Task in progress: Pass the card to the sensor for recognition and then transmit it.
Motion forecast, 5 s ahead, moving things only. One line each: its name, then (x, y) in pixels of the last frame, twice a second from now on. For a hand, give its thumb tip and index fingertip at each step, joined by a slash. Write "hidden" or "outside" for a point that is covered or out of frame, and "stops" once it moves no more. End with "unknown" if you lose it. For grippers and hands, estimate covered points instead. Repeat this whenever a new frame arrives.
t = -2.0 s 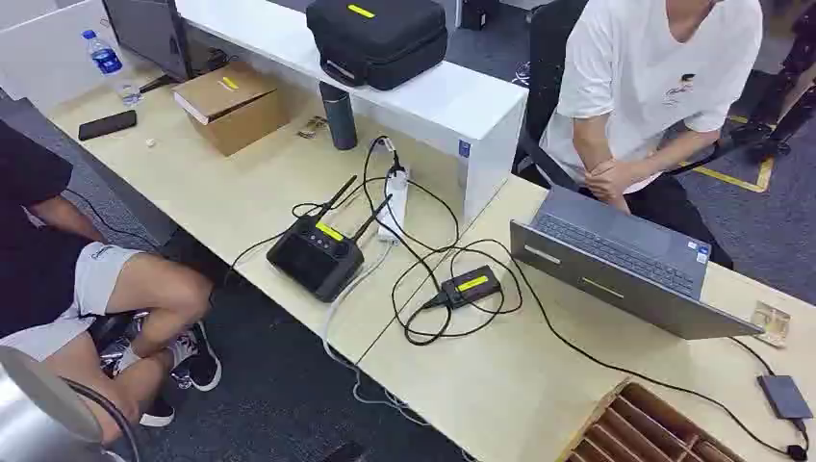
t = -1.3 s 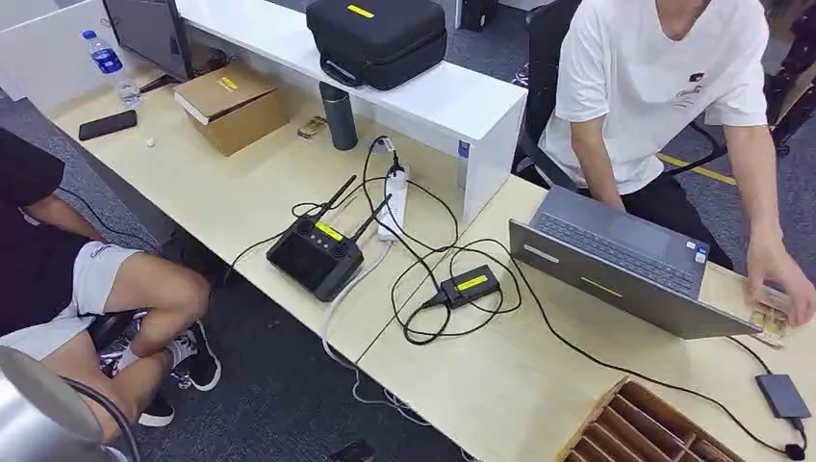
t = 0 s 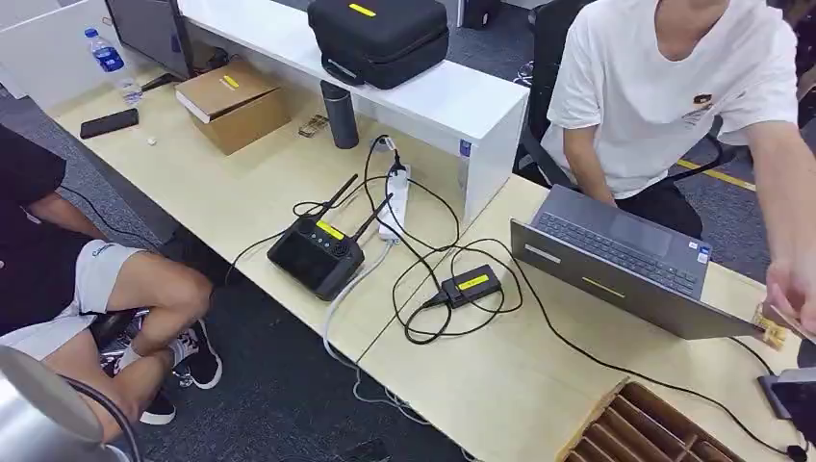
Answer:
gold printed card: (793, 324) (804, 332) (807, 345) hidden hidden hidden hidden hidden hidden hidden (780, 301)
white handheld controller: hidden hidden hidden hidden hidden hidden hidden hidden (21, 191) (91, 181) (84, 202)
human hand, white-shirted person on the right: (791, 314)/(808, 331) (727, 181)/(722, 197) (573, 118)/(562, 126) (570, 104)/(562, 114) (579, 137)/(572, 149) (581, 138)/(574, 150) (572, 72)/(561, 82) (570, 114)/(557, 127) (622, 175)/(625, 187) (745, 199)/(787, 207) (752, 236)/(808, 246)
human hand, white-shirted person on the left: (615, 205)/(612, 219) (615, 205)/(612, 219) (619, 206)/(618, 221) (624, 209)/(623, 223) (628, 209)/(629, 222) (630, 208)/(633, 221) (630, 208)/(634, 221) (628, 208)/(631, 221) (625, 207)/(629, 219) (622, 207)/(624, 219) (620, 205)/(622, 219)
human hand, black-shirted person: outside outside outside outside outside outside outside outside (28, 182)/(36, 217) (122, 172)/(113, 200) (112, 195)/(105, 223)

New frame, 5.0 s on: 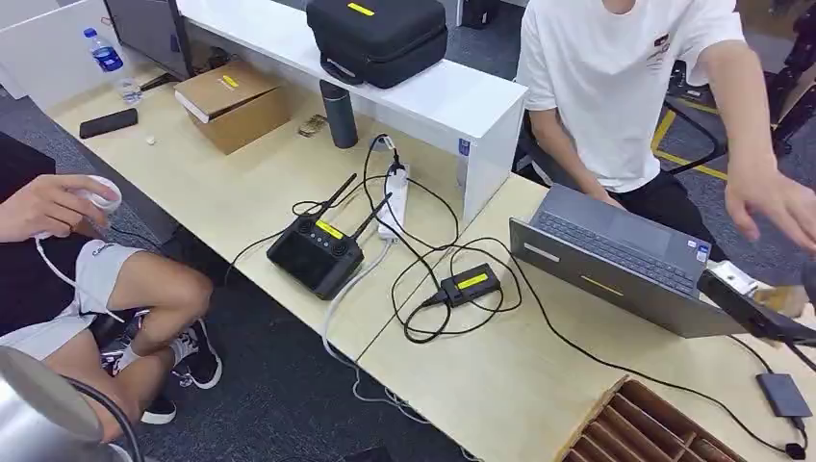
gold printed card: (780, 301) (779, 310) hidden hidden hidden hidden (812, 254) (774, 311) (766, 314) stops
white handheld controller: (84, 202) (42, 213) hidden hidden hidden hidden hidden hidden hidden hidden hidden
right robot hand: (802, 302)/(808, 274) (801, 328)/(808, 300) (798, 379)/(802, 345) outside outside outside outside outside outside outside outside
human hand, white-shirted person on the right: (752, 236)/(808, 246) (793, 322)/(812, 337) outside outside outside (808, 268)/(814, 276) (804, 247)/(814, 262) (752, 307)/(800, 326) (743, 315)/(782, 332) (747, 271)/(799, 300) (660, 208)/(667, 223)
human hand, white-shirted person on the left: (620, 205)/(622, 219) (616, 204)/(618, 218) (616, 204)/(618, 218) (699, 236)/(698, 253) (743, 256)/(736, 272) (751, 263)/(742, 274) (686, 227)/(681, 240) (641, 210)/(640, 224) (622, 207)/(622, 221) (640, 211)/(641, 225) (664, 205)/(666, 223)
human hand, black-shirted person: (112, 195)/(105, 223) (70, 211)/(69, 240) outside outside outside outside outside outside outside outside outside

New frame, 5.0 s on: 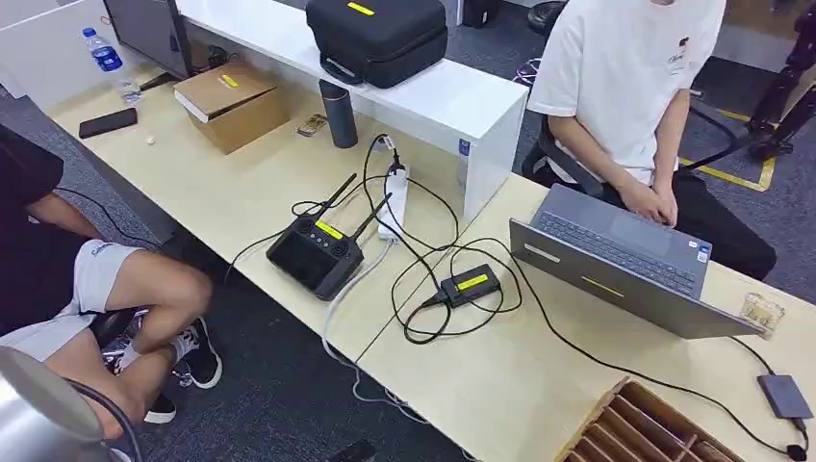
cardboard box with dividers: (645, 436) (645, 436) (645, 436) (639, 438) (631, 439) (624, 442) stops
human hand, white-shirted person on the right: (660, 208)/(667, 223) (654, 200)/(670, 219) (663, 189)/(675, 200) (666, 193)/(675, 202) (663, 212)/(668, 227) (724, 226)/(736, 232) (705, 226)/(720, 238) (685, 226)/(704, 243) (672, 225)/(695, 246) stops
human hand, white-shirted person on the left: (664, 205)/(666, 223) (670, 205)/(679, 223) (675, 190)/(692, 202) (680, 190)/(696, 200) (662, 212)/(667, 226) (672, 208)/(675, 225) (673, 208)/(674, 225) (674, 207)/(674, 226) (672, 208)/(672, 226) (664, 211)/(669, 227) (663, 212)/(668, 227)
human hand, black-shirted person: outside outside outside outside outside outside outside outside (23, 291)/(38, 309) (22, 299)/(36, 317) (16, 314)/(28, 329)

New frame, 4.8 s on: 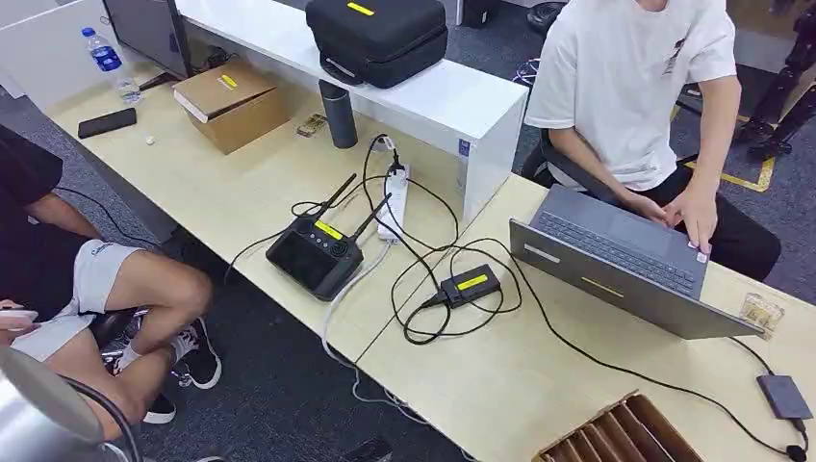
human hand, white-shirted person on the right: (667, 222)/(695, 246) (667, 222)/(695, 246) (666, 222)/(695, 246) (666, 222)/(695, 246) (666, 222)/(695, 246) (666, 222)/(695, 246) (669, 223)/(694, 246) (716, 241)/(723, 261) (756, 300)/(758, 315) (760, 377)/(766, 406) (717, 415)/(717, 459)
human hand, white-shirted person on the left: (663, 212)/(668, 227) (663, 212)/(668, 227) (663, 212)/(668, 227) (663, 212)/(668, 227) (663, 212)/(668, 227) (663, 212)/(668, 227) (667, 208)/(671, 227) (680, 207)/(678, 225) (687, 218)/(686, 234) stops
human hand, black-shirted person: (19, 305)/(31, 324) (10, 328)/(24, 337) outside outside outside outside outside outside outside outside outside

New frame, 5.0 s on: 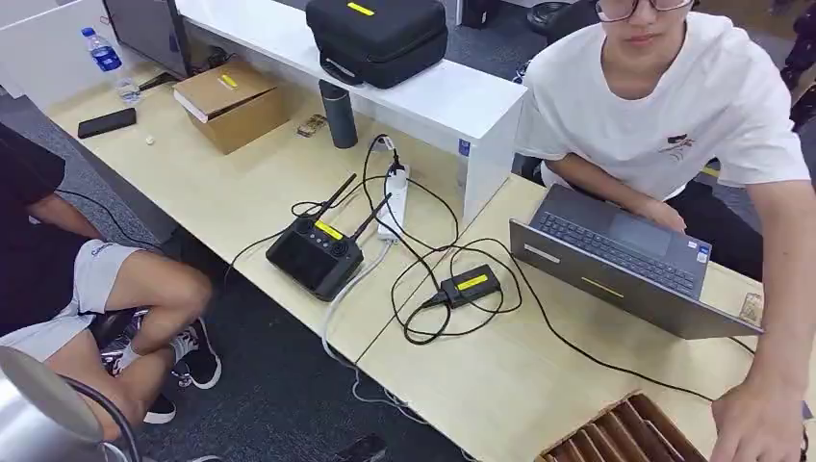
right robot hand: outside outside outside outside (715, 460)/(730, 436) (735, 460)/(751, 434) (733, 460)/(747, 435) (729, 460)/(742, 438) (734, 460)/(748, 441) (741, 460)/(755, 442) outside
human hand, white-shirted person on the right: (717, 415)/(717, 459) (769, 425)/(778, 459) (779, 326)/(805, 354) (781, 299)/(812, 324) stops

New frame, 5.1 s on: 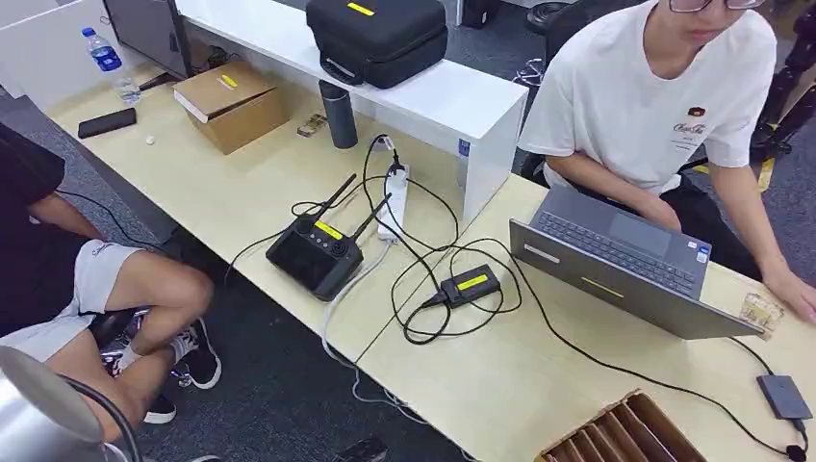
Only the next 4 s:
white handheld controller: hidden hidden hidden hidden hidden hidden (14, 153) (85, 153) (89, 172)
human hand, white-shirted person on the right: (780, 299)/(811, 323) (780, 299)/(811, 323) (780, 299)/(811, 323) (780, 299)/(811, 323) (780, 299)/(811, 323) (797, 323)/(813, 336) (773, 350)/(771, 387) (775, 328)/(803, 347) outside
human hand, black-shirted person: outside outside outside outside outside outside (20, 143)/(45, 179) (103, 140)/(117, 172) (110, 162)/(124, 190)

